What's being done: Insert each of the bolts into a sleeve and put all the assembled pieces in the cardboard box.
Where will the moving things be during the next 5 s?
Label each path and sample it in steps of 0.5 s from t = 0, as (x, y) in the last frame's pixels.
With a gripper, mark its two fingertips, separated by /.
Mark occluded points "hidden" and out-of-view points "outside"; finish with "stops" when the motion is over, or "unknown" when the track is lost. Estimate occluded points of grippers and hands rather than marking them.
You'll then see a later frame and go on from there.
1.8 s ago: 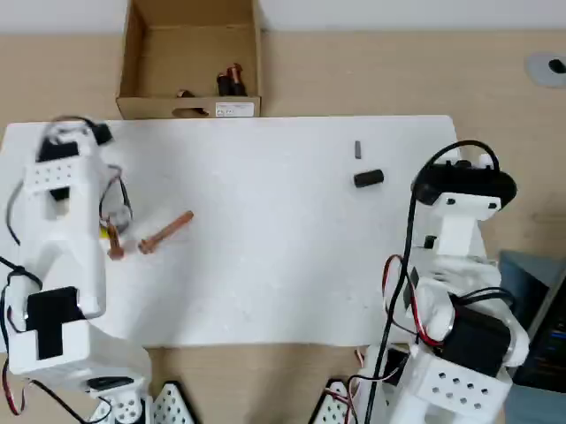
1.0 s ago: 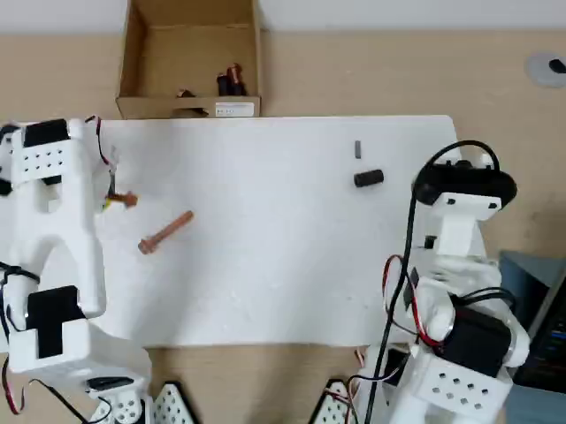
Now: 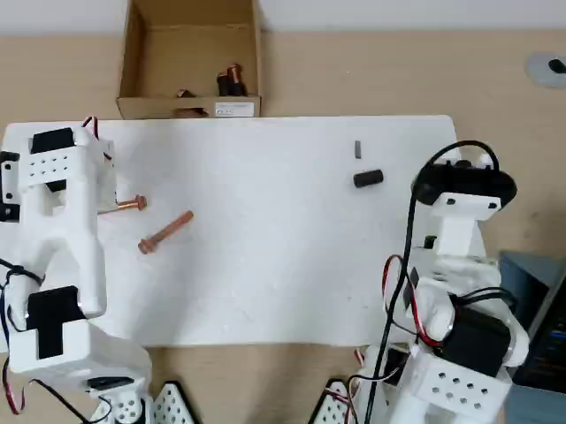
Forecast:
copper bolt: (115, 208) (115, 210) (115, 210) (115, 210) (115, 210) (120, 207) (129, 201) (136, 202) (141, 222) (155, 209) (174, 217)
left gripper: (103, 208)/(103, 182) (94, 205)/(111, 177) (92, 203)/(137, 185) (99, 196)/(135, 197) (107, 188)/(133, 208) (117, 184)/(137, 207) (128, 181)/(144, 198) (137, 184)/(150, 193) (136, 202)/(151, 204) (144, 194)/(159, 193) (156, 203)/(170, 196)
right gripper: (439, 200)/(456, 202) (439, 200)/(456, 202) (439, 200)/(456, 202) (439, 199)/(456, 202) (439, 198)/(456, 201) (436, 197)/(454, 199) (432, 194)/(450, 195) (429, 199)/(447, 199) (427, 224)/(445, 223) (406, 232)/(424, 229) (351, 248)/(367, 241)

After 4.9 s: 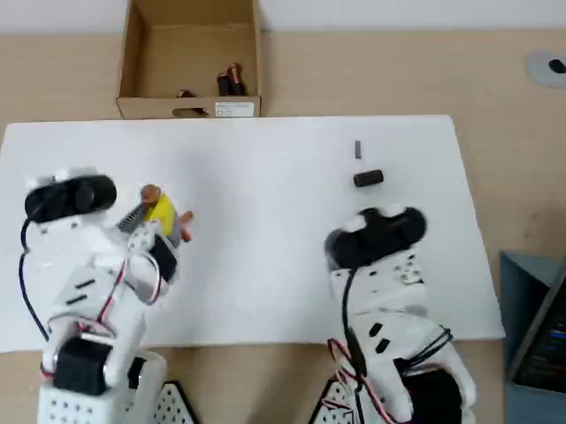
copper bolt: (168, 215) (200, 225) (232, 235) (244, 248) (261, 264) (265, 273) (267, 278) (269, 279) (272, 280) (299, 260) hidden
left gripper: (149, 201)/(164, 194) (181, 210)/(197, 203) (213, 219)/(230, 212) (224, 232)/(240, 227) (241, 244)/(258, 243) (245, 241)/(266, 245) (243, 245)/(266, 252) (232, 250)/(259, 266) (194, 233)/(212, 242) (149, 228)/(156, 228) (138, 242)/(144, 241)
right gripper: (360, 245)/(377, 238) (315, 262)/(330, 252) (270, 278)/(284, 267) (261, 282)/(276, 270) (263, 283)/(277, 270) (262, 283)/(276, 271) (261, 284)/(275, 272) (263, 285)/(277, 273) (265, 286)/(279, 274) (292, 267)/(308, 256) (308, 210)/(324, 200)

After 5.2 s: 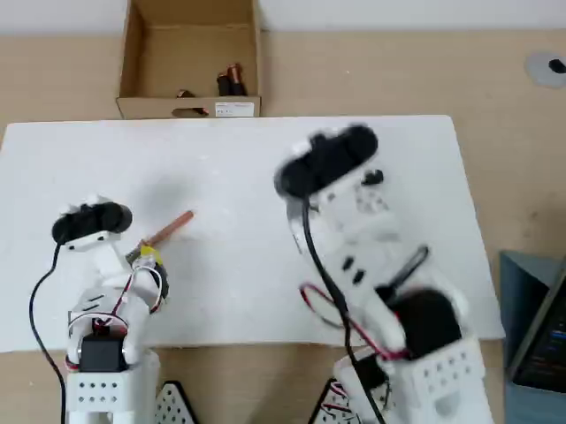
right gripper: (307, 181)/(323, 171) (269, 123)/(285, 114) (232, 65)/(247, 57) (227, 76)/(240, 67) (236, 90)/(251, 79) (232, 89)/(252, 73) (234, 82)/(254, 66) (261, 83)/(281, 67) (310, 106)/(328, 86) (364, 140)/(377, 117) (375, 179)/(381, 149)

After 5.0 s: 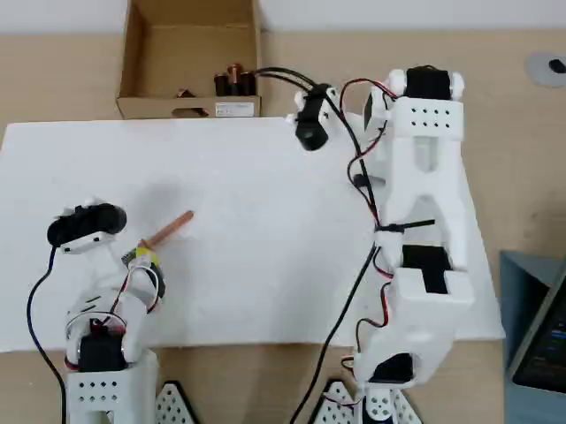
left gripper: (137, 248)/(143, 247) (137, 248)/(143, 247) (137, 248)/(143, 247) (137, 248)/(143, 247) (138, 248)/(144, 247) (141, 248)/(147, 247) (139, 244)/(146, 242) (132, 232)/(139, 230) (124, 220)/(132, 218) (132, 231)/(142, 232) (141, 232)/(164, 232)
right gripper: (375, 179)/(381, 149) (371, 188)/(376, 159) (369, 189)/(373, 163) (368, 186)/(371, 165) (371, 174)/(374, 159) (377, 150)/(384, 135) (390, 141)/(401, 129) (412, 155)/(426, 149) (433, 169)/(451, 169) (429, 190)/(446, 191) (427, 195)/(445, 196)

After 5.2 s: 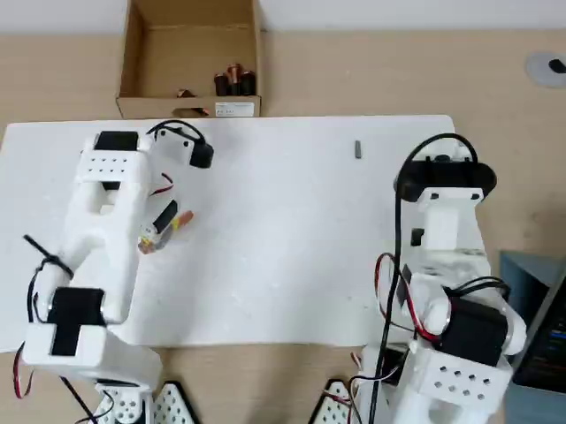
copper bolt: (165, 232) (165, 232) (163, 231) (159, 218) (153, 198) (129, 198) (126, 204) (134, 205) (138, 203) stops
left gripper: (145, 232)/(173, 231) (148, 227)/(176, 233) (150, 225)/(171, 232) (151, 216)/(165, 223) (146, 201)/(161, 203) (130, 210)/(140, 200) (135, 211)/(136, 198) (135, 210)/(134, 190) (129, 207)/(139, 182) (123, 202)/(154, 184) (122, 187)/(151, 198)

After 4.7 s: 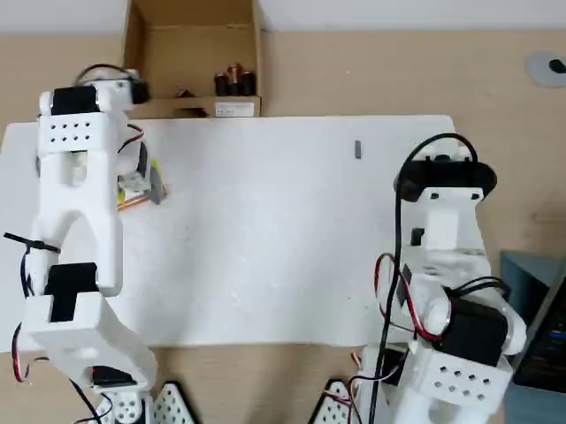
copper bolt: (138, 202) (138, 201) (138, 201) (138, 202) (140, 207) (168, 172) (176, 175) (177, 191) (179, 200) (183, 200) (195, 207)
left gripper: (121, 199)/(162, 186) (122, 179)/(143, 205) (128, 182)/(148, 209) (135, 187)/(154, 217) (149, 194)/(159, 210) (172, 161)/(183, 169) (175, 163)/(188, 168) (172, 177)/(188, 177) (169, 187)/(186, 183) (166, 190)/(181, 182) (175, 197)/(191, 188)
right gripper: (426, 196)/(444, 197) (426, 196)/(444, 197) (426, 195)/(443, 196) (418, 194)/(435, 194) (416, 193)/(433, 193) (416, 193)/(433, 193) (421, 193)/(439, 193) (428, 191)/(446, 192) (409, 202)/(427, 200) (351, 229)/(368, 222) (312, 246)/(327, 235)

